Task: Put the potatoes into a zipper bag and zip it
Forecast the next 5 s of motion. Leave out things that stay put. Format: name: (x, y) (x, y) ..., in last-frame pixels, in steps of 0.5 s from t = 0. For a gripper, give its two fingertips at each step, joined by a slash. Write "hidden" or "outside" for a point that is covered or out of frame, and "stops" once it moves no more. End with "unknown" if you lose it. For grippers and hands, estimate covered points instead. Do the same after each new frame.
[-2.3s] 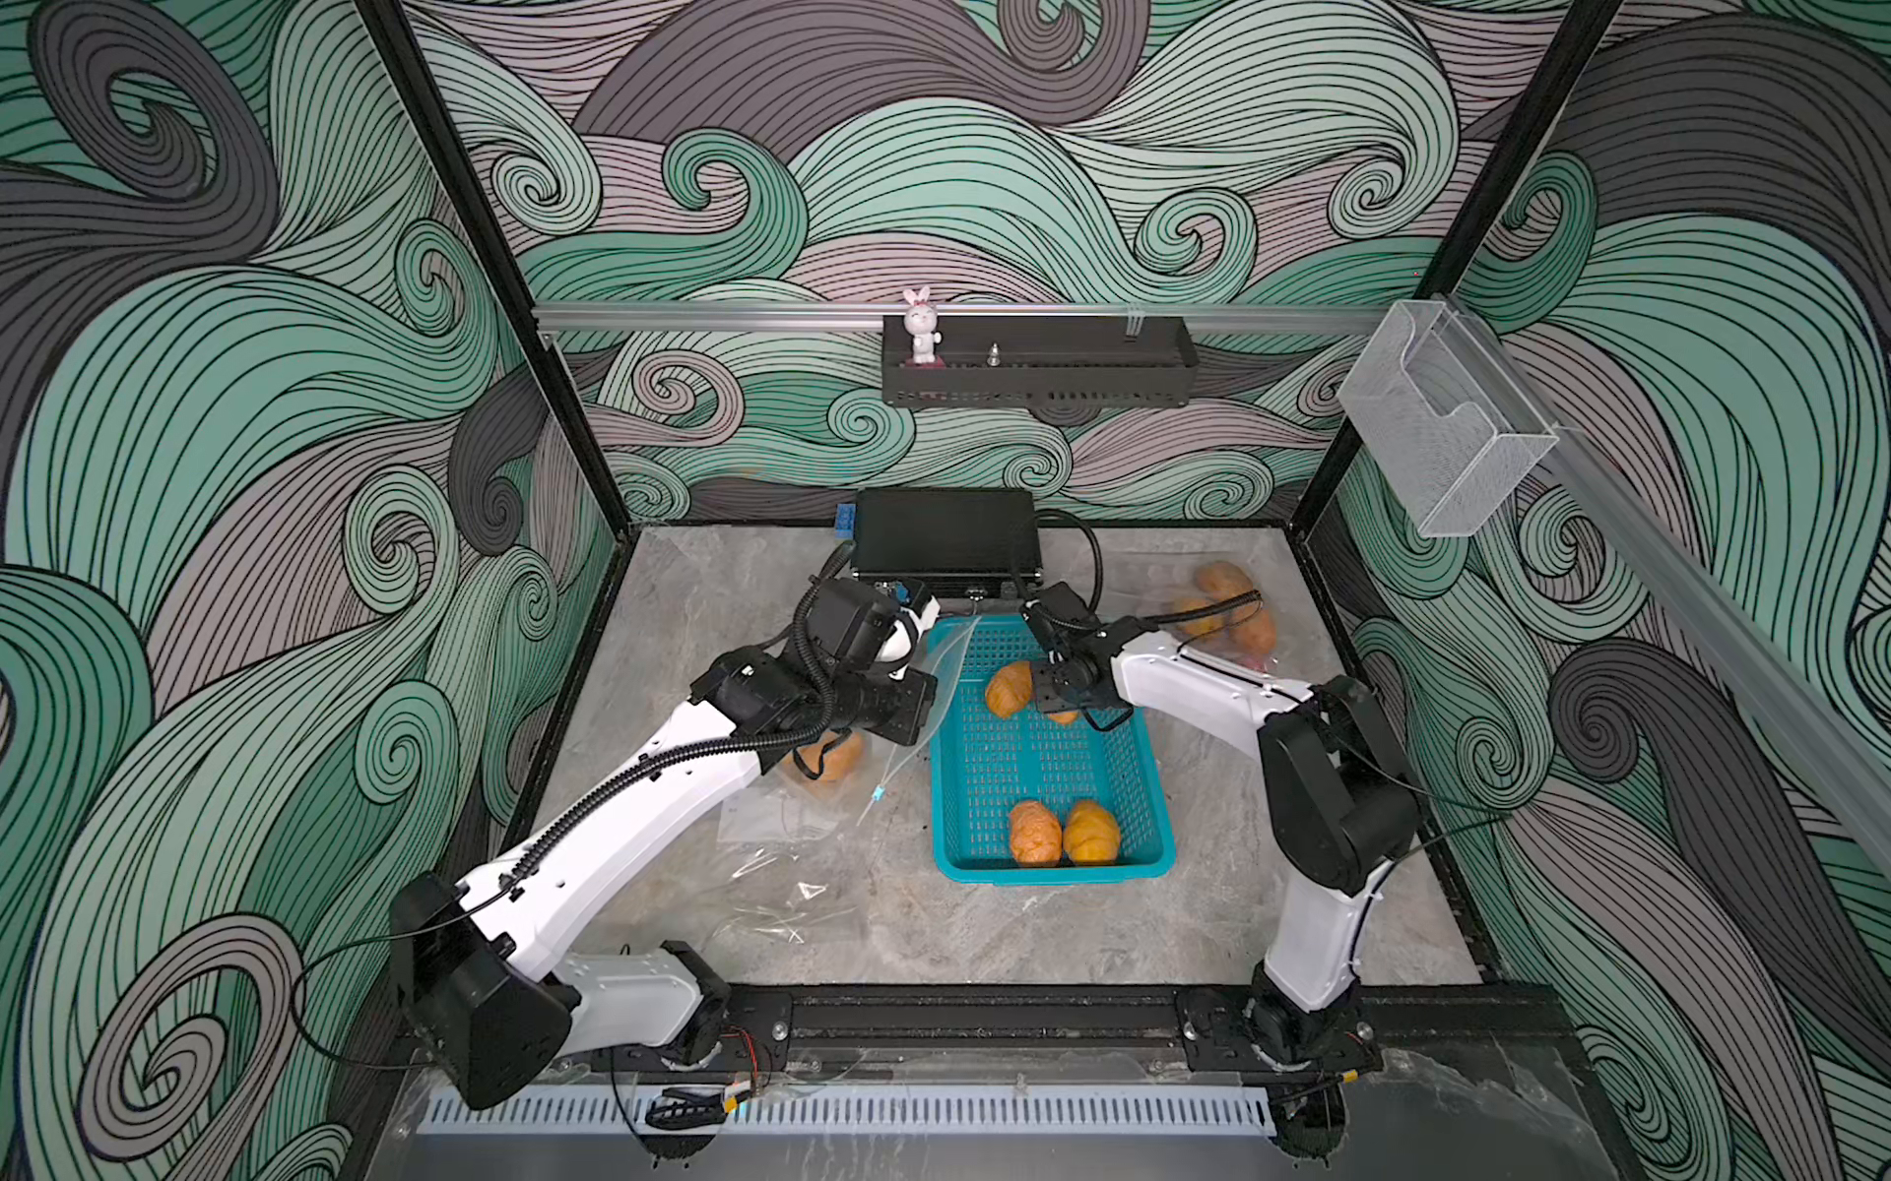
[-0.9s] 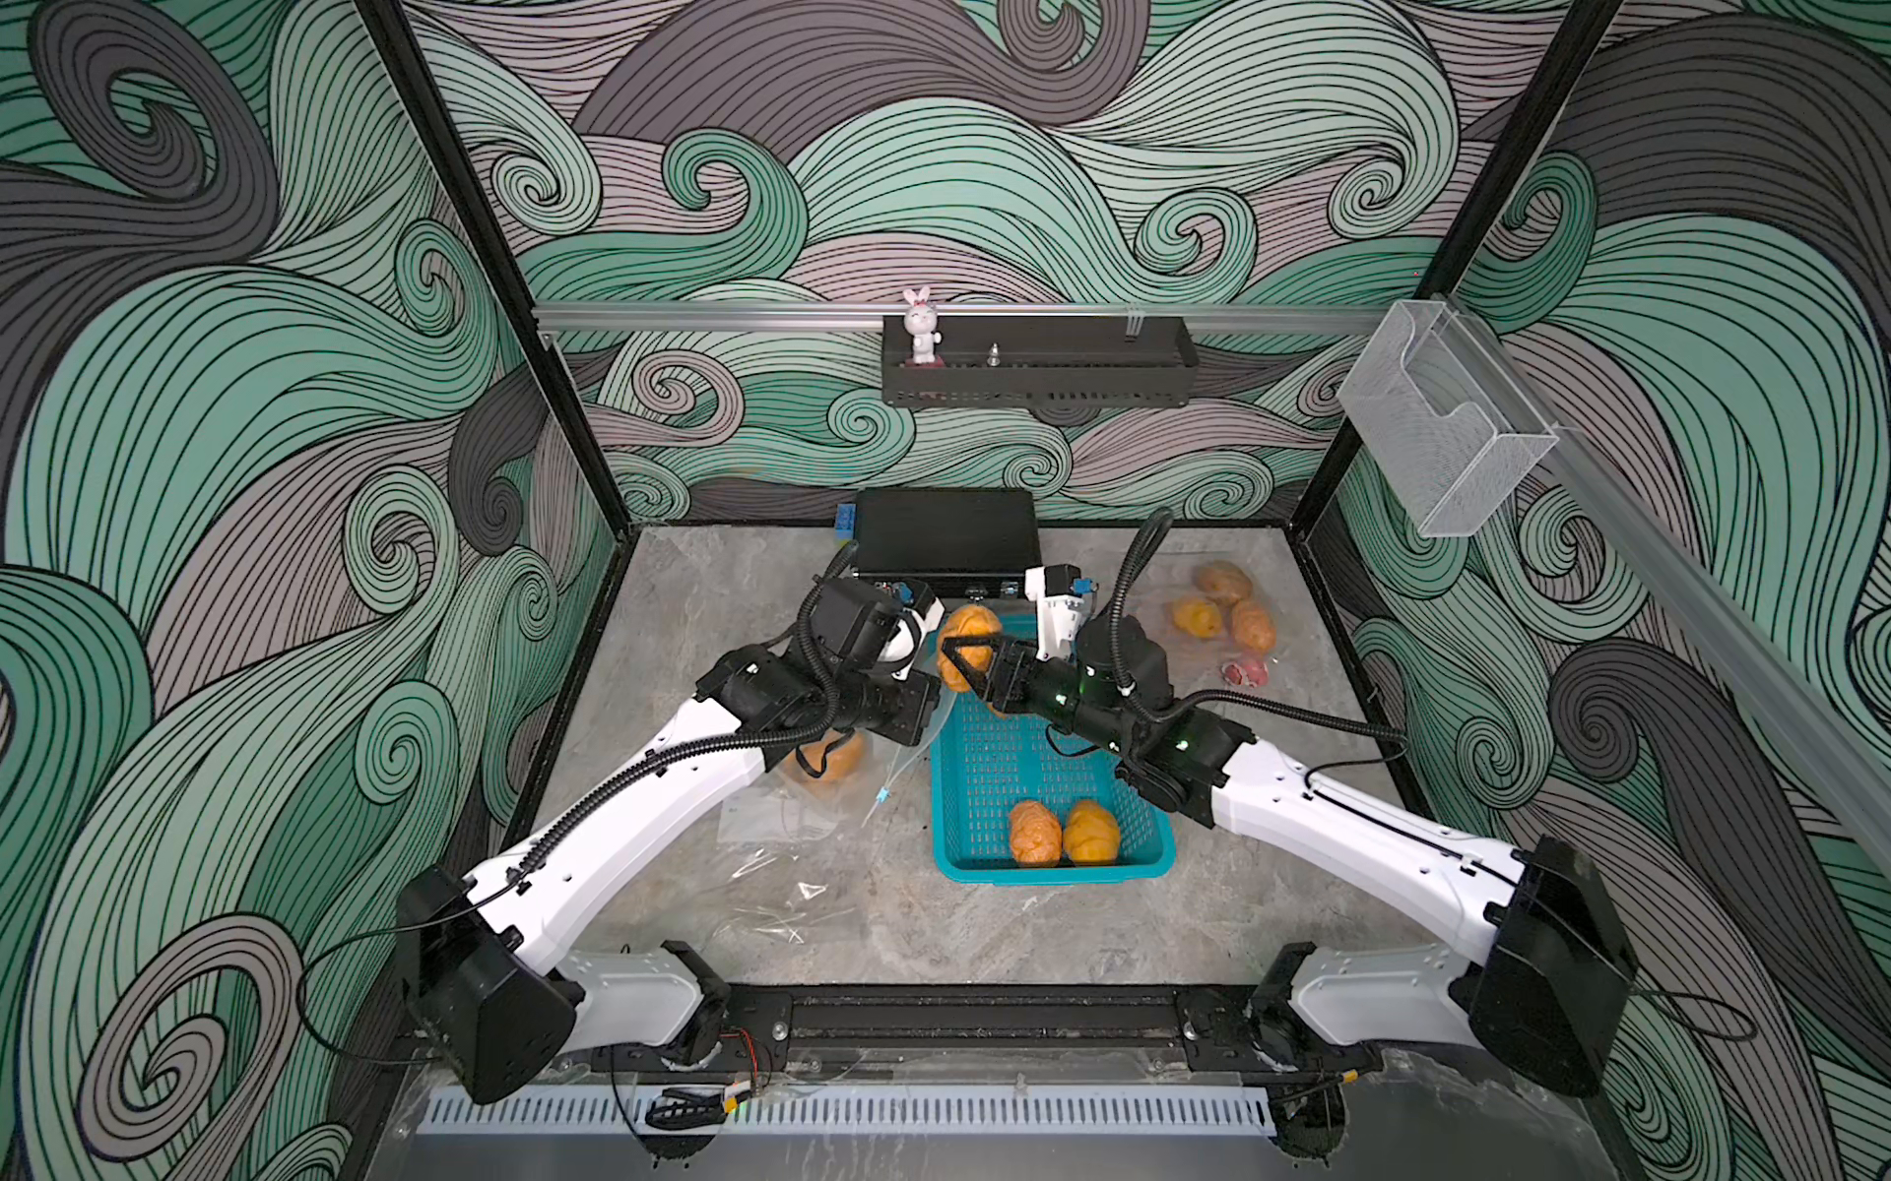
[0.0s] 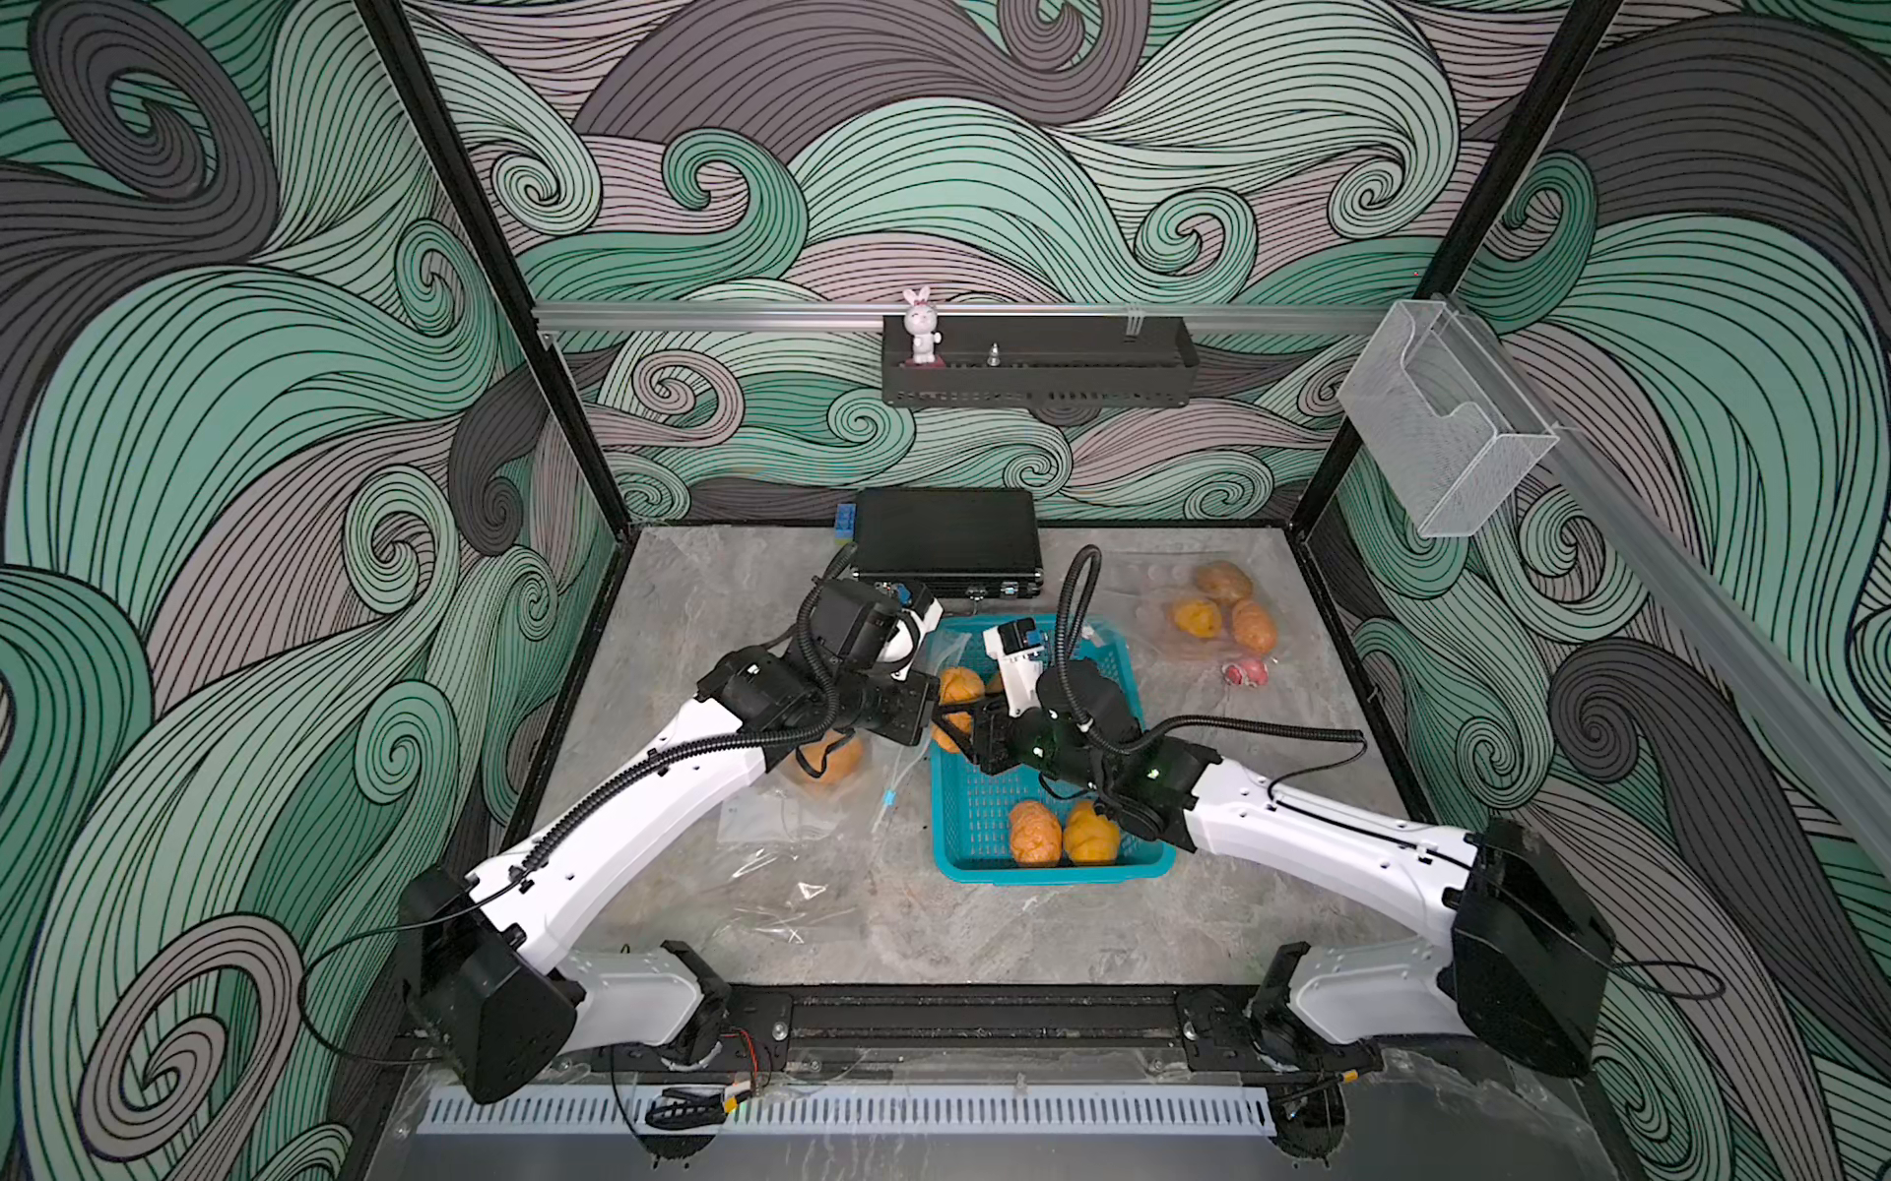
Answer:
potato: (957, 706) (1011, 679) (984, 655) (976, 644) (969, 636) (969, 654) (963, 685) (952, 691) (942, 696) (925, 712) (878, 758)
robot's right gripper: (938, 712)/(961, 706) (992, 687)/(1015, 678) (967, 659)/(985, 654) (959, 643)/(979, 636) (949, 646)/(972, 634) (952, 664)/(976, 648) (948, 713)/(968, 689) (927, 761)/(943, 721) (928, 736)/(948, 700) (907, 710)/(948, 681) (994, 686)/(1037, 659)

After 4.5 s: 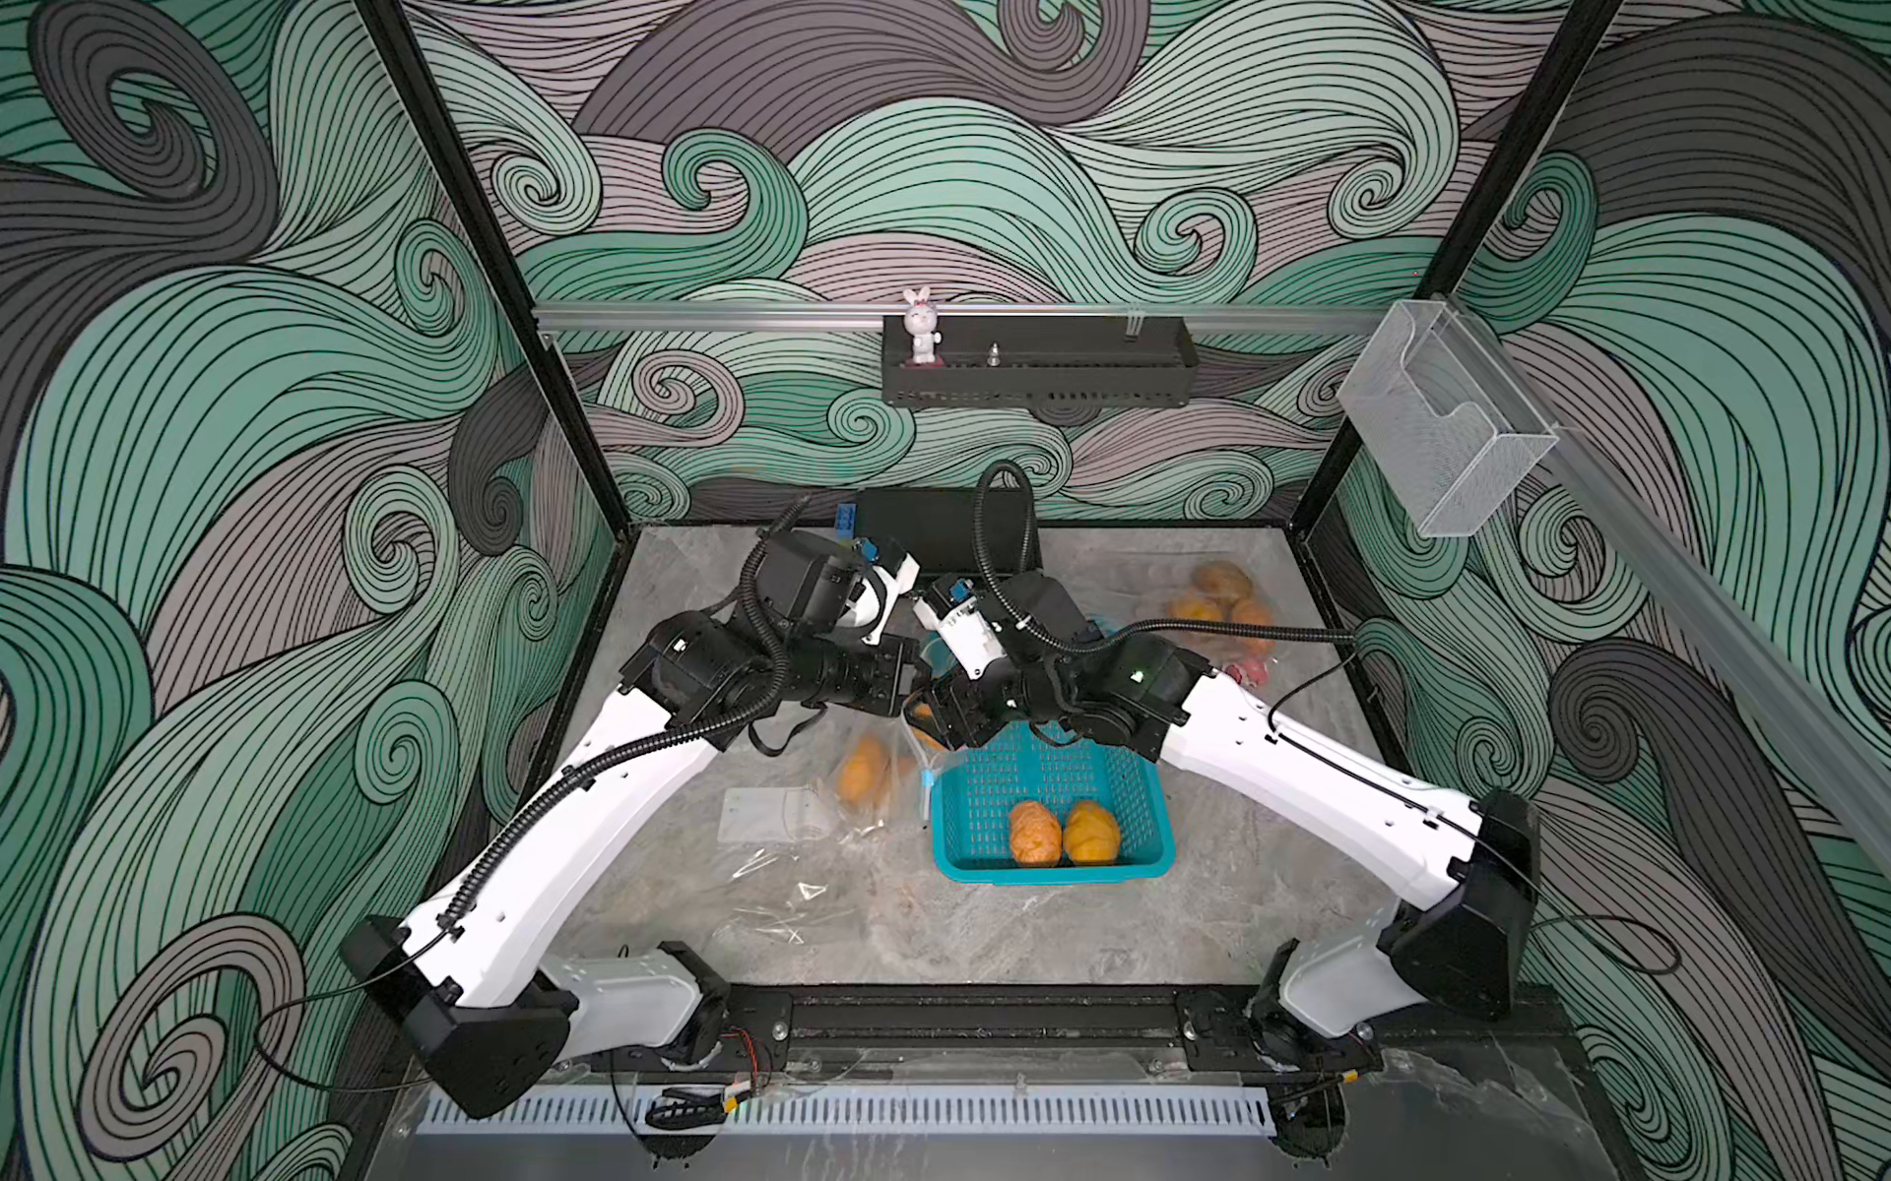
potato: (925, 712) (878, 758) (863, 785) (863, 796) (863, 807) (863, 804) (872, 787) (879, 787) (869, 788) (851, 812) (850, 825)
clear zipper bag with potatoes: (878, 759) (893, 737) (901, 750) (892, 769) (882, 788) (888, 765) (901, 735) (904, 729) (897, 722) (879, 737) (875, 763)
robot's left gripper: (924, 676)/(926, 676) (911, 678)/(914, 679) (915, 724)/(917, 726) (902, 752)/(904, 754) (904, 756)/(906, 758) (843, 698)/(896, 734) (802, 756)/(857, 803) (848, 765)/(864, 779) (844, 754)/(846, 756) (830, 745)/(833, 747) (850, 757)/(853, 759)
robot's right gripper: (907, 710)/(948, 681) (994, 686)/(1037, 659) (1024, 716)/(1046, 659) (993, 710)/(991, 638) (970, 689)/(969, 682) (966, 648)/(966, 646) (976, 606)/(976, 604) (978, 602)/(979, 601) (979, 606)/(980, 605) (1002, 652)/(1006, 581) (923, 711)/(904, 650)

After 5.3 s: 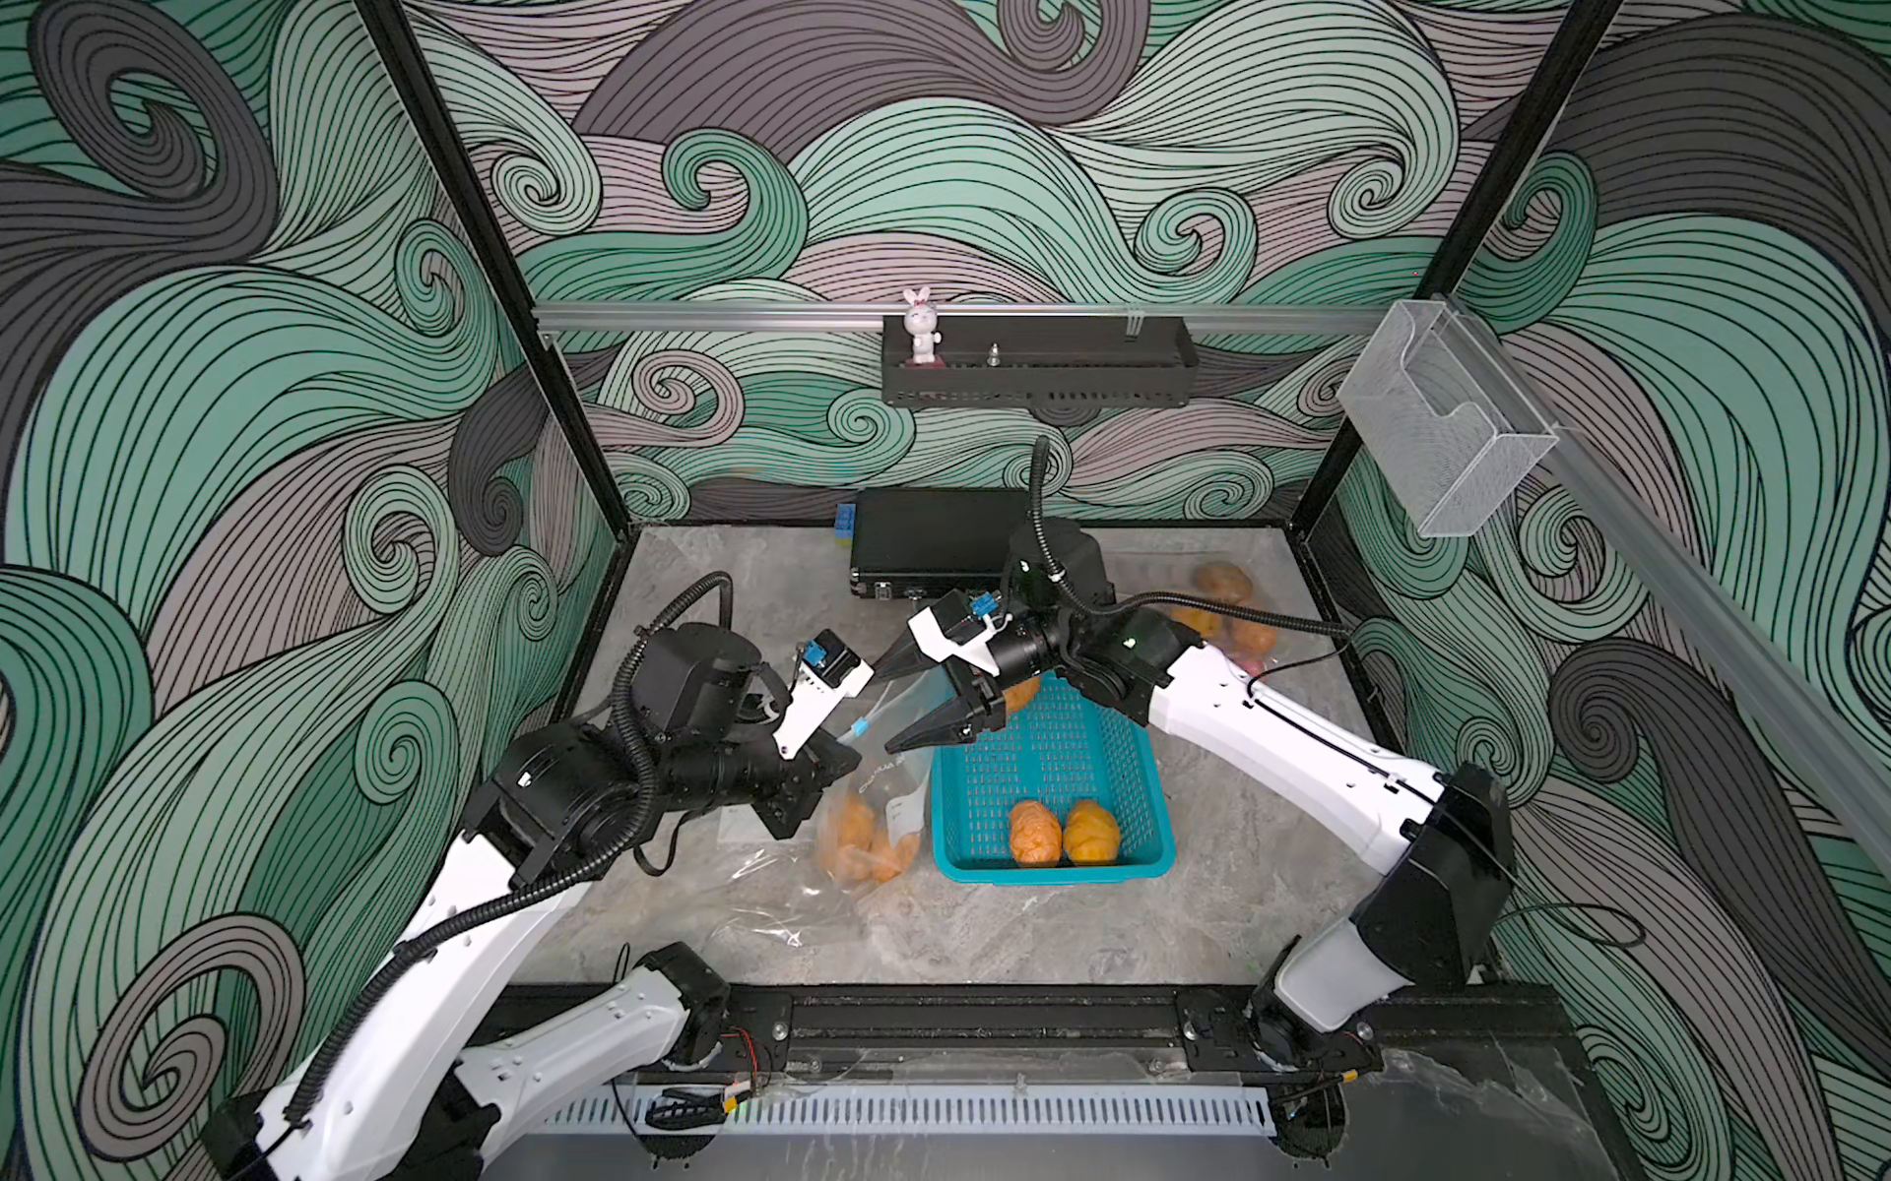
potato: (851, 830) (853, 837) (851, 841) (851, 839) (851, 838) (851, 836) (846, 842) (821, 859) (850, 844) stops
clear zipper bag with potatoes: (875, 779) (878, 790) (878, 795) (878, 797) (878, 797) (878, 797) (875, 803) (863, 818) (882, 803) stops
robot's right gripper: (886, 738)/(863, 683) (866, 748)/(849, 711) (863, 749)/(853, 730) (863, 752)/(854, 736) (862, 750)/(856, 738) (857, 738)/(856, 736) (859, 734)/(858, 732) (868, 728)/(868, 726) stops

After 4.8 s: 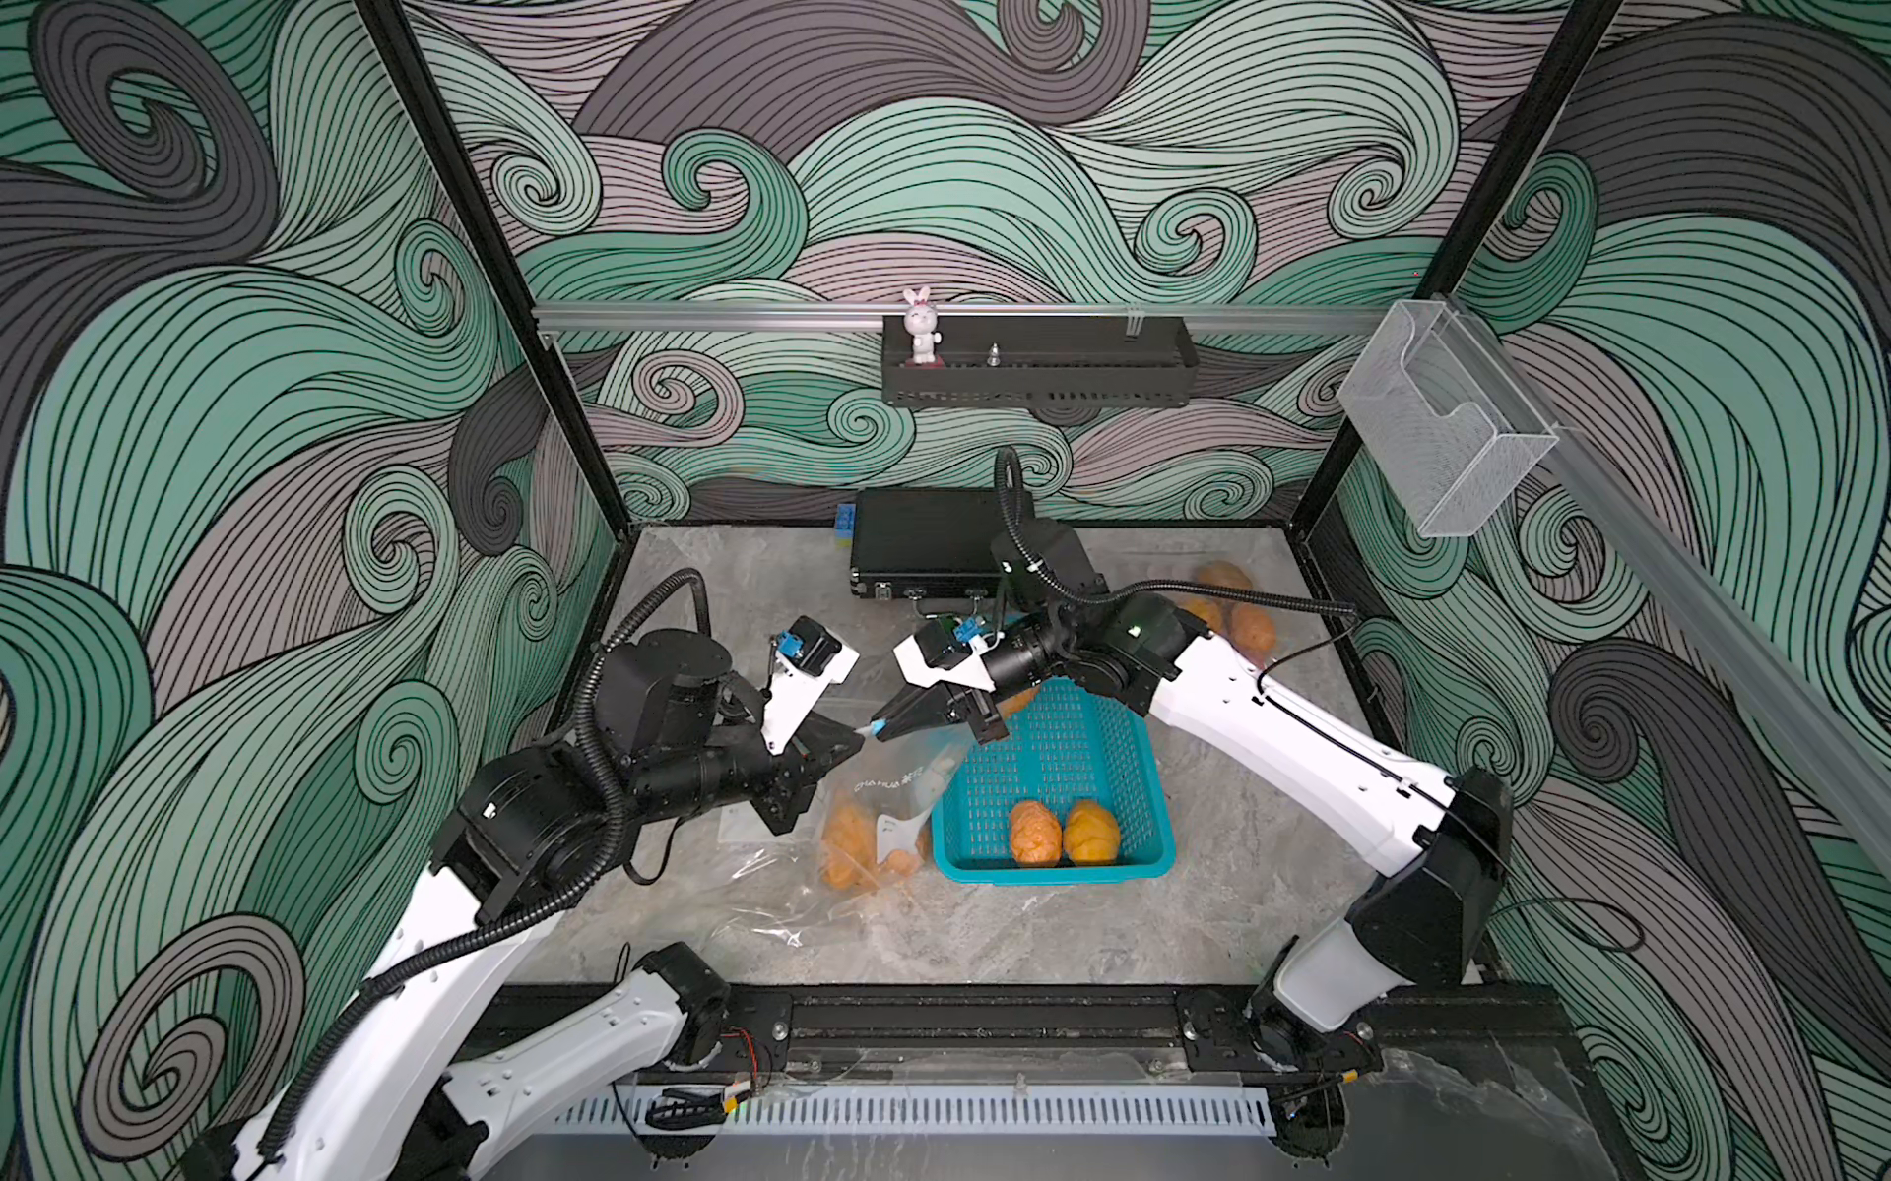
potato: (848, 839) (830, 846) (783, 883) (798, 877) (816, 869) (834, 860) (839, 858) (832, 858) (819, 856) (806, 854) (808, 844)
clear zipper bag with potatoes: (880, 803) (867, 805) (833, 821) (852, 817) (857, 814) (861, 810) (861, 809) (859, 807) (858, 800) (857, 793) (855, 779)
robot's left gripper: (855, 739)/(858, 742) (830, 746)/(833, 749) (788, 753)/(791, 756) (809, 749)/(838, 782) (830, 739)/(851, 762) (817, 756)/(825, 765) (814, 762)/(816, 765) (817, 760)/(820, 763) (816, 759)/(818, 762) (778, 727)/(781, 730) (768, 728)/(770, 731)
robot's right gripper: (878, 725)/(877, 723) (875, 728)/(874, 724) (878, 724)/(876, 720) (885, 714)/(884, 711) (885, 714)/(884, 712) (887, 712)/(886, 710) (891, 720)/(885, 702) (891, 721)/(885, 704) (889, 715)/(887, 711) (899, 690)/(898, 685) (946, 668)/(945, 664)

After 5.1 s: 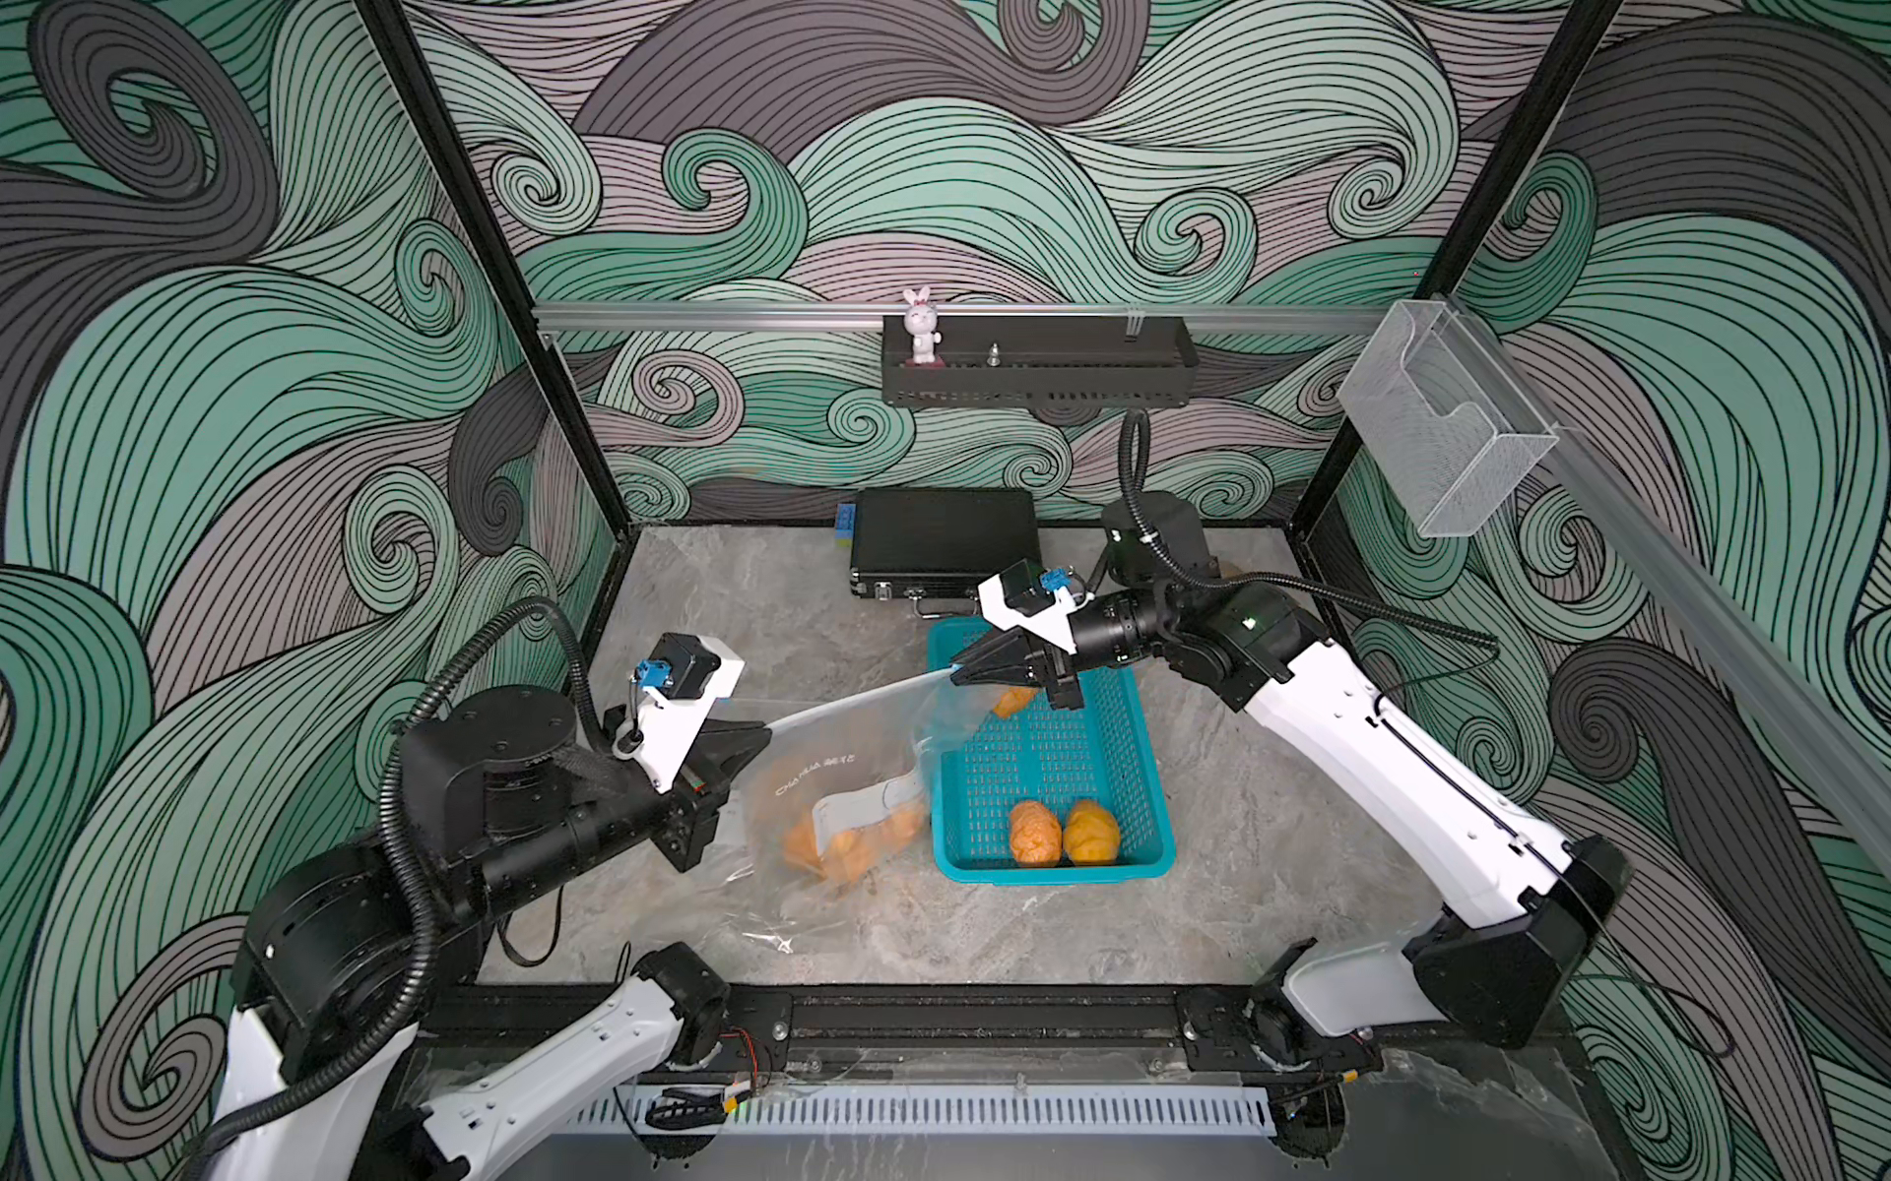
potato: (810, 841) (796, 862) (788, 852) (801, 779) (955, 649) (1109, 552) (1133, 552) (1114, 552) (1124, 562) stops
clear zipper bag with potatoes: (854, 777) (852, 793) (846, 784) (830, 706) (960, 559) (1123, 485) (1148, 500) (1117, 532) (1124, 568) stops
robot's left gripper: (765, 729)/(768, 731) (749, 736)/(752, 739) (746, 742)/(749, 744) (688, 699)/(765, 749) (600, 737)/(695, 766) (693, 750)/(773, 783) (705, 753)/(783, 786) (716, 767)/(791, 800) (722, 768)/(796, 801) (711, 762)/(789, 789) (686, 758)/(769, 770)
robot's right gripper: (955, 669)/(955, 665) (985, 678)/(985, 674) (990, 677)/(989, 672) (939, 591)/(939, 589) (1048, 391)/(1049, 390) (1241, 361)/(1242, 360) (1229, 406)/(1231, 406) (1154, 555)/(1155, 555) (1173, 648)/(1182, 649) (1178, 647)/(1217, 650) (1066, 686)/(1098, 661)

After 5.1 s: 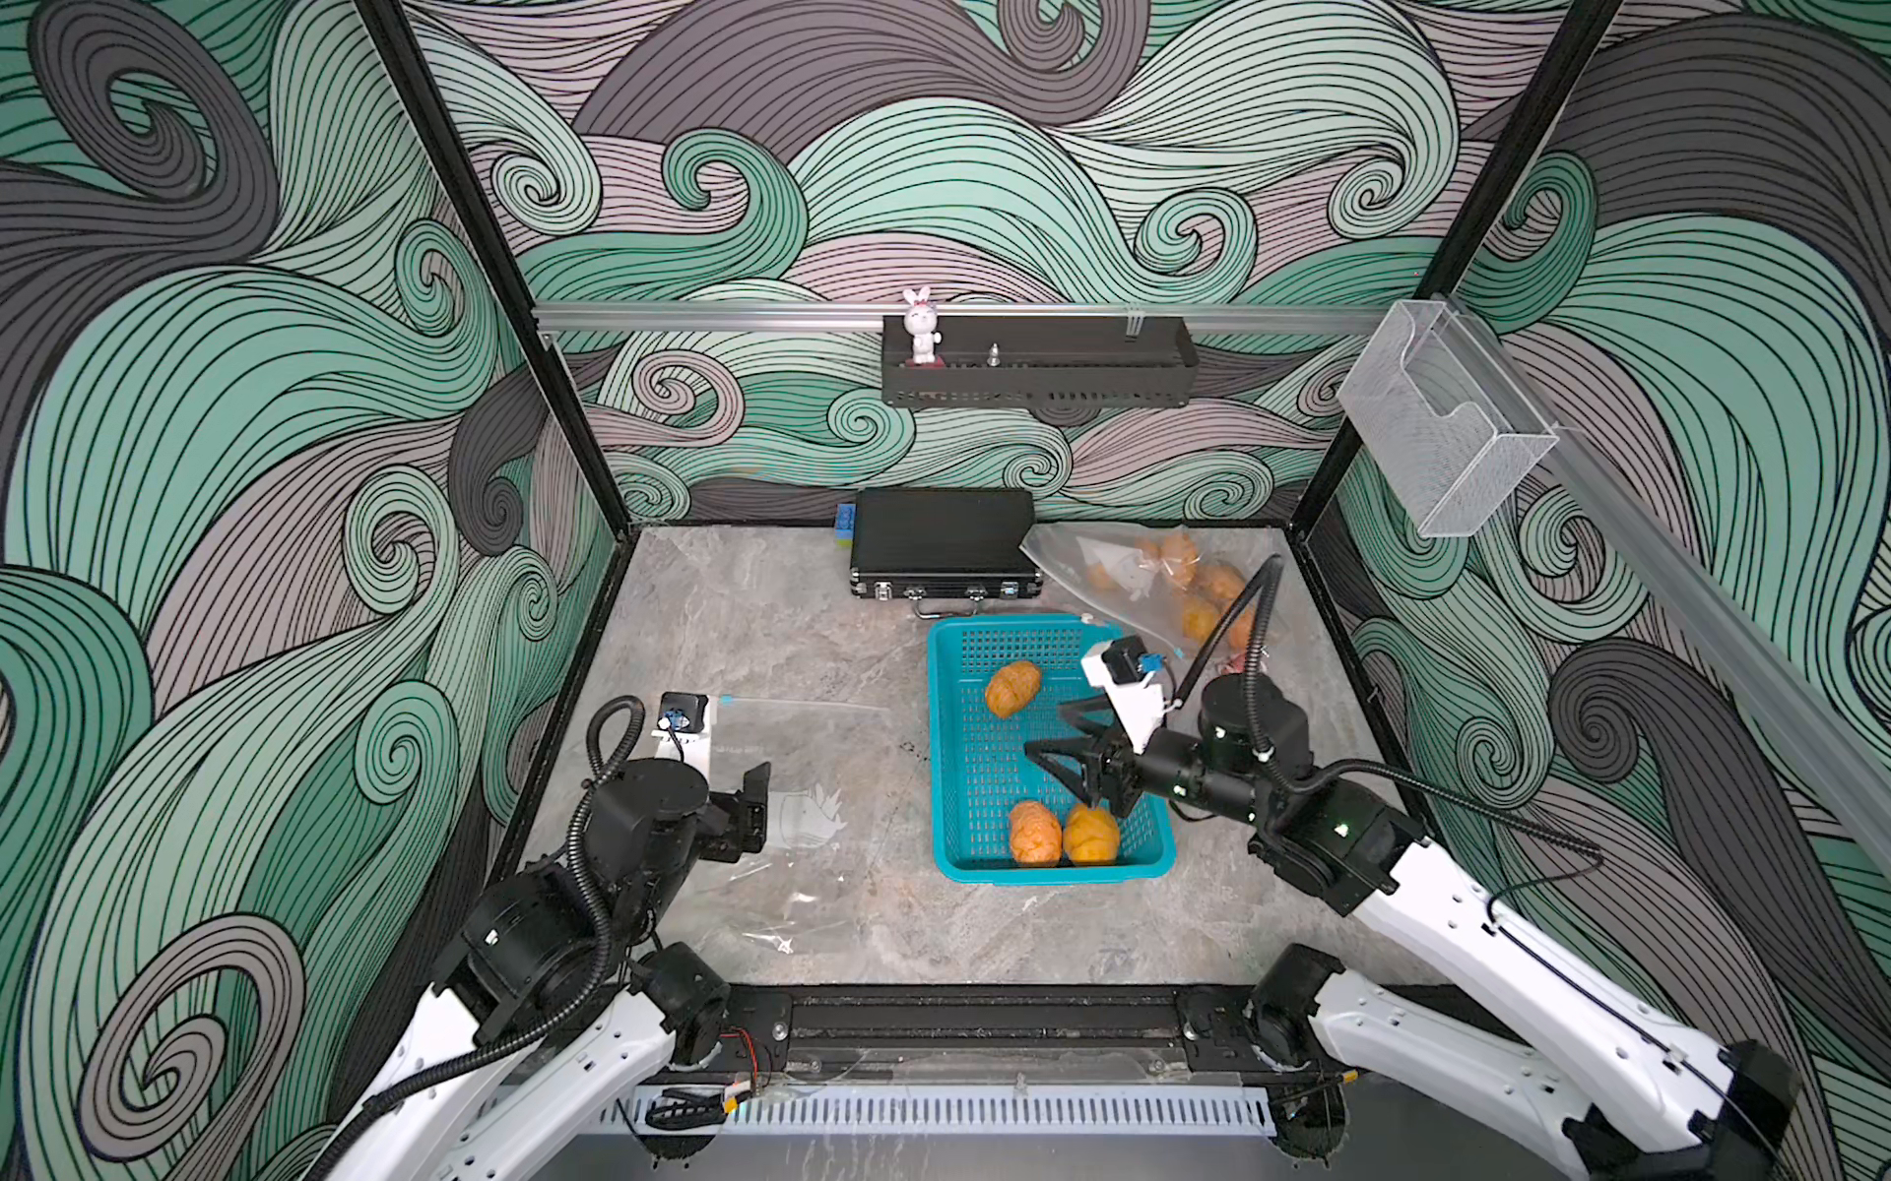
robot's left gripper: (683, 758)/(766, 768) (668, 753)/(754, 745) (657, 773)/(714, 722) (657, 785)/(704, 729) (681, 759)/(724, 712) (710, 739)/(742, 698) (729, 756)/(763, 715) (685, 777)/(729, 729) (703, 769)/(742, 725) (743, 786)/(774, 745) (675, 784)/(723, 732)
robot's right gripper: (1030, 743)/(1057, 712) (969, 815)/(998, 783) (956, 791)/(987, 761) (957, 798)/(989, 768) (958, 805)/(990, 775) (963, 813)/(996, 783) (964, 814)/(996, 783) (971, 813)/(1004, 781) (982, 822)/(1016, 788) (986, 824)/(1019, 789) (930, 804)/(966, 770)

